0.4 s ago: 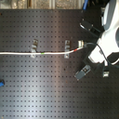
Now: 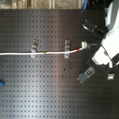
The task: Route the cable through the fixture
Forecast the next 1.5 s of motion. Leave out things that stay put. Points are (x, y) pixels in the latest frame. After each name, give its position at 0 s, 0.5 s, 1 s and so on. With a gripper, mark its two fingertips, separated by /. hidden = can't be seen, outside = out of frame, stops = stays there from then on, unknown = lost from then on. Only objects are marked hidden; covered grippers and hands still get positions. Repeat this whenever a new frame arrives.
white cable with red and green marks: (47, 53) (48, 53) (46, 54) (45, 54)
robot's right gripper: (101, 47)/(102, 46) (102, 47)/(103, 46) (98, 47)/(99, 47) (94, 45)/(95, 44)

